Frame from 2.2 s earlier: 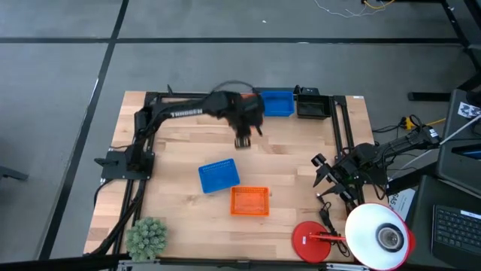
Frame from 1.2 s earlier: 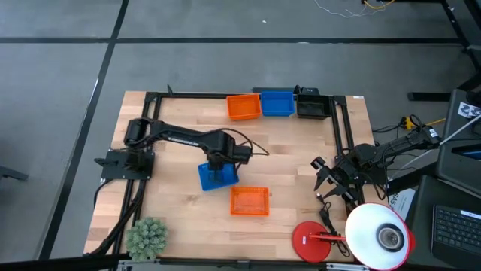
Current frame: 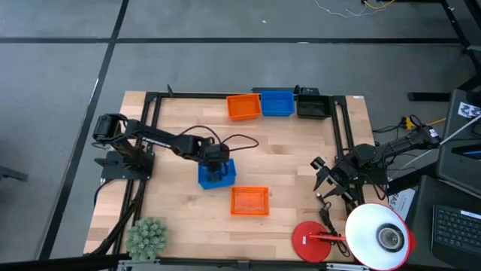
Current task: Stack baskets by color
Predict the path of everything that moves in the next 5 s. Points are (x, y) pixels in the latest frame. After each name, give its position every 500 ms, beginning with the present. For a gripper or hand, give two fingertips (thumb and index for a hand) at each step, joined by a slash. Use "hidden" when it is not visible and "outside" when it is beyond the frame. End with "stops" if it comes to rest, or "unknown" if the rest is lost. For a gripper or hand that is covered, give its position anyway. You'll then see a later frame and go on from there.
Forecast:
blue basket: (216, 174) (217, 175) (218, 177) (220, 176) (222, 173) (225, 169) (245, 145) (266, 120) (278, 104) (277, 101) (277, 99)
human hand: outside outside outside outside outside outside outside outside (260, 249)/(264, 241) (258, 241)/(262, 232) (256, 233)/(260, 224)
robot's left gripper: (221, 160)/(222, 165) (227, 163)/(228, 167) (219, 161)/(220, 166) (219, 159)/(220, 164) (218, 162)/(220, 168) (227, 158)/(227, 159) (269, 97)/(269, 97) (282, 92)/(282, 92) (284, 95)/(284, 95) (283, 90)/(283, 90) (279, 84)/(279, 85)

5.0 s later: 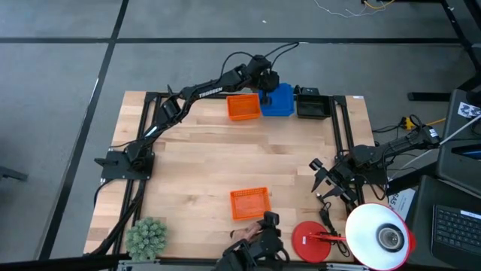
orange basket: (250, 203) (250, 203) (250, 203) (250, 203) (250, 203) (250, 200) (250, 178) (248, 143) (246, 91) (244, 101) (244, 104)
human hand: (256, 233)/(260, 224) (256, 246)/(257, 234) outside outside outside outside outside outside (212, 249)/(213, 238) (211, 248)/(210, 236) (217, 249)/(219, 237)
robot's left gripper: (280, 84)/(280, 85) (280, 84)/(281, 90) (250, 119)/(251, 124) (247, 164)/(247, 169) (249, 185)/(249, 190) (247, 186)/(248, 192) (243, 187)/(243, 187) (251, 125)/(251, 125) (243, 83)/(243, 83) (240, 93)/(240, 93) (239, 94)/(239, 95)

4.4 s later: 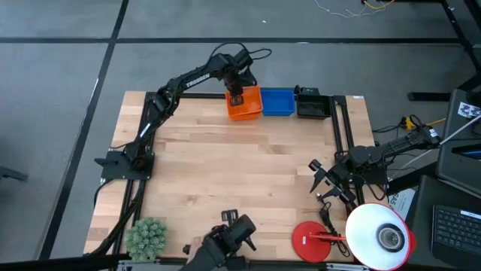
human hand: (210, 248)/(209, 236) (216, 249)/(217, 237) (223, 249)/(226, 238) outside (222, 266)/(225, 254) (221, 260)/(224, 249) (219, 250)/(222, 239) (216, 245)/(218, 233) (212, 245)/(214, 234) (207, 245)/(209, 234) outside
robot's left gripper: (241, 93)/(241, 93) (239, 94)/(239, 94) (240, 91)/(241, 94) (251, 117)/(251, 120) (244, 121)/(245, 124) (246, 118)/(247, 121) (246, 108)/(246, 112) (239, 89)/(240, 92) (236, 99)/(237, 102) (233, 98)/(234, 101) (244, 94)/(245, 97)

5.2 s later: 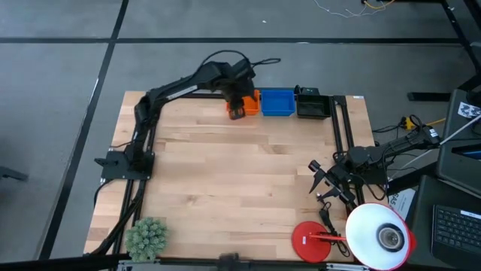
robot's left gripper: (242, 100)/(243, 104) (219, 129)/(219, 133) (217, 152)/(217, 156) (212, 159)/(211, 162) (200, 159)/(199, 162) (195, 160)/(195, 164) stops
robot's right gripper: (317, 201)/(310, 194) (313, 195)/(306, 187) (309, 192)/(304, 183) (310, 192)/(304, 184) (310, 192)/(304, 184) (307, 190)/(301, 182) (307, 182)/(302, 174) (305, 180)/(301, 172) (313, 183)/(308, 174) stops

